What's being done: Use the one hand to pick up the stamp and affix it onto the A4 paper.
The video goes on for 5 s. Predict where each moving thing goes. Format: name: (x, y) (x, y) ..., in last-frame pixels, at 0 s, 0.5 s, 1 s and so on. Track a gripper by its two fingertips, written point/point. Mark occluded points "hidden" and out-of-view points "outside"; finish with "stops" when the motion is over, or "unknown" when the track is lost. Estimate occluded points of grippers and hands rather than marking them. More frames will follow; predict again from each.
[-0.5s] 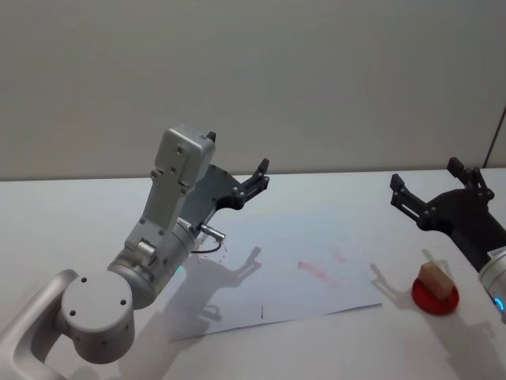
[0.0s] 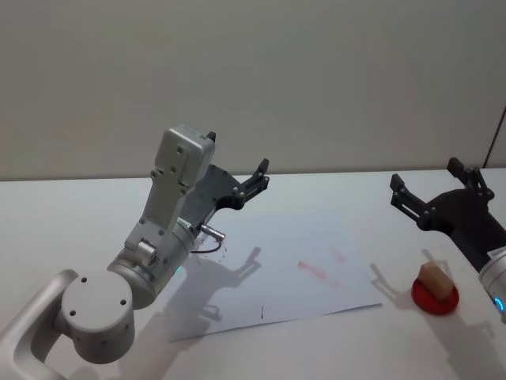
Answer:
wooden block stamp: (436, 281) (436, 281) (436, 281) (436, 281) (436, 281) (436, 281) (436, 281) (436, 281) (431, 283) (414, 252) (368, 222)
robot's right gripper: (395, 181)/(448, 165) (395, 181)/(448, 165) (395, 183)/(449, 167) (415, 215)/(471, 202) (430, 256)/(486, 244) (423, 279)/(475, 265) (409, 285)/(454, 270) (413, 283)/(437, 274) (419, 280)/(430, 276) (401, 247)/(411, 242) (353, 221)/(362, 215)

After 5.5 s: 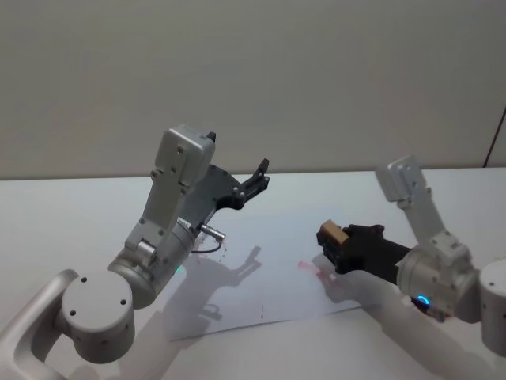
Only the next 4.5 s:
wooden block stamp: (334, 237) (315, 260) (321, 257) (352, 241) (382, 224) (431, 245) (458, 279) (453, 280) (445, 281) (437, 282)
robot's right gripper: (320, 240)/(328, 235) (302, 267)/(310, 262) (296, 270)/(304, 264) (300, 228)/(309, 222) (355, 206)/(365, 201) (423, 248)/(434, 245) (447, 283)/(458, 280) (438, 277)/(449, 273) (424, 272)/(434, 268) (418, 277)/(430, 271)

